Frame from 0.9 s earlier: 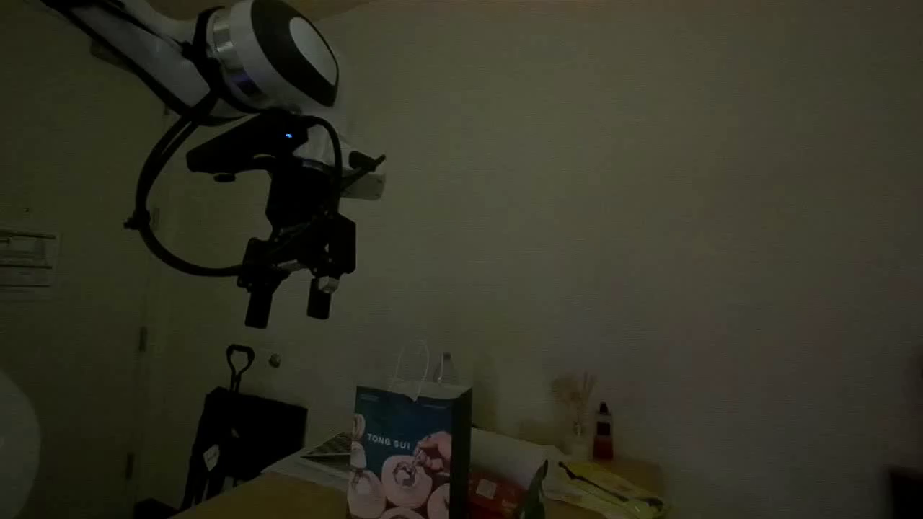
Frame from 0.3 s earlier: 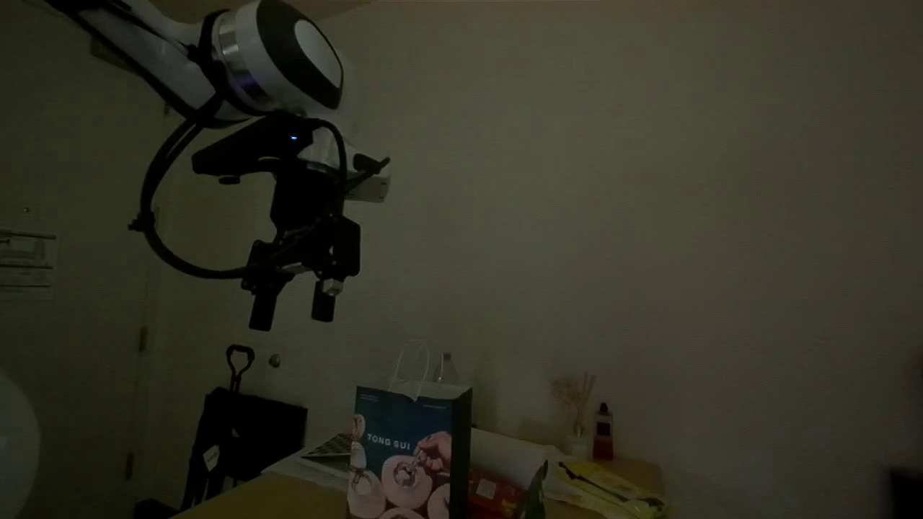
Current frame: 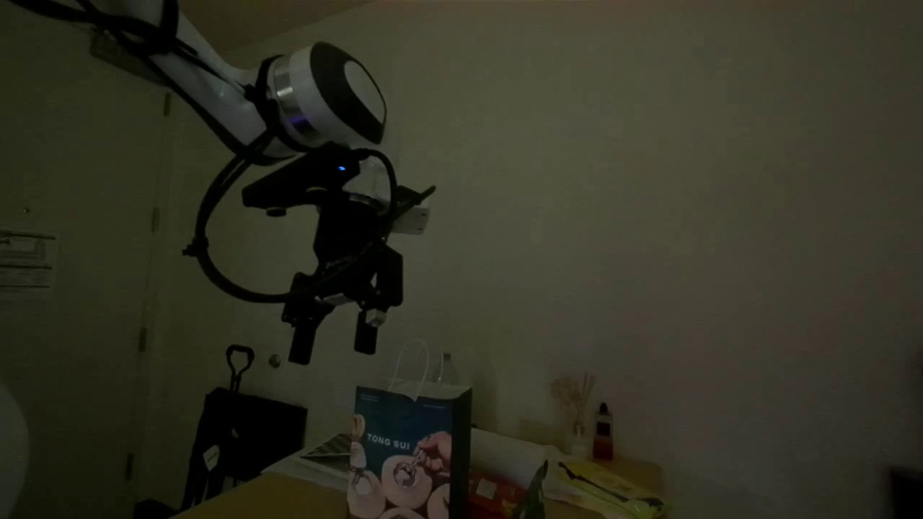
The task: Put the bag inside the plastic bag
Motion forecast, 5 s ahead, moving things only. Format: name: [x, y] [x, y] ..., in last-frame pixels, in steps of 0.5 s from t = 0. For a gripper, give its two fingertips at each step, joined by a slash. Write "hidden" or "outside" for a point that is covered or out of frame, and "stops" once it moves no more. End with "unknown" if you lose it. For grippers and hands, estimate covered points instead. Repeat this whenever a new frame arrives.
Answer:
gripper: [363, 351]/[303, 363] [366, 355]/[306, 366] [406, 393]/[349, 398] [409, 405]/[351, 410] [471, 425]/[413, 431] [502, 440]/[444, 446] [512, 458]/[452, 460] [525, 470]/[466, 472] [542, 471]/[485, 472] [561, 485]/[505, 485] [559, 498]/[503, 497]

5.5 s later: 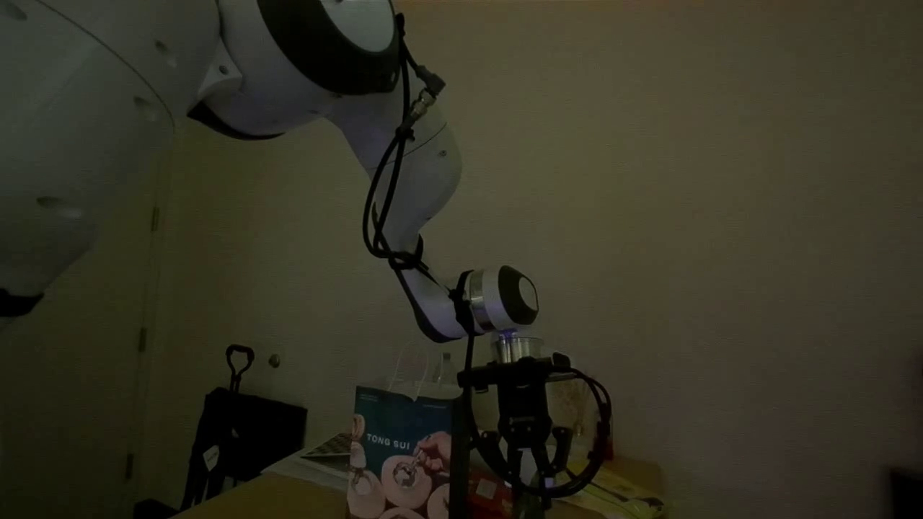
green snack bag: [532, 510] [531, 512] [529, 509] [498, 465] [485, 441] [476, 413] [465, 361] [448, 336] hidden hidden hidden
gripper: [548, 509]/[519, 508] [531, 506]/[531, 506] [529, 500]/[529, 500] [495, 399]/[494, 399] [490, 400]/[490, 400] [472, 363]/[472, 363] [459, 309]/[459, 309] [453, 288]/[452, 288] [429, 306]/[429, 307] [420, 318]/[416, 320] [429, 307]/[404, 319]

